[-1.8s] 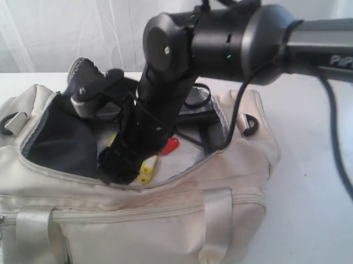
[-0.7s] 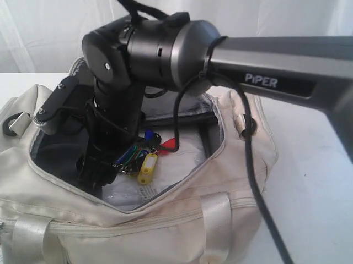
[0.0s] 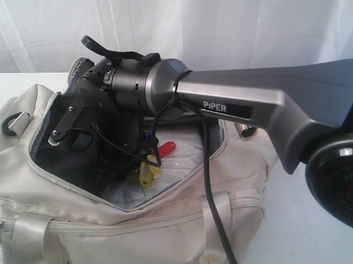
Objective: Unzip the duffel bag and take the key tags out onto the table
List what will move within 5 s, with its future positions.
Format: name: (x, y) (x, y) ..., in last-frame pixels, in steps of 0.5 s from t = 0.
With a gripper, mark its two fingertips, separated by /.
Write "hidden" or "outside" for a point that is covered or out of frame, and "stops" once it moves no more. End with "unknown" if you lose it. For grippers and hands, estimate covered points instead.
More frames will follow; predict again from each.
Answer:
bunch of colorful key tags: (142, 157) (145, 147) (160, 90) (190, 45) (291, 46) (344, 52) (329, 99) (290, 186) (287, 196) (287, 199) (287, 199)
robot's right gripper: (123, 181)/(134, 160) (138, 132)/(142, 122) (119, 96)/(125, 87) (199, 9)/outside (310, 9)/(323, 1) outside (352, 72)/outside (299, 162)/(308, 158) (286, 184)/(295, 179) (285, 187)/(293, 182) (281, 191)/(297, 182)

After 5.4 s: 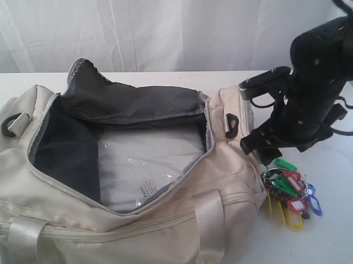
robot's right gripper: (262, 164)/(295, 151) (265, 105)/(303, 94) (280, 87)/(280, 87) (278, 83)/(278, 83) stops

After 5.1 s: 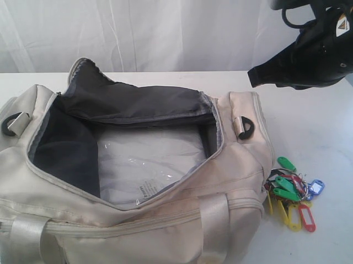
robot's right gripper: (278, 82)/(278, 82) (278, 82)/(278, 82) (286, 66)/(286, 66) outside outside outside outside (346, 219)/(346, 219) outside outside outside

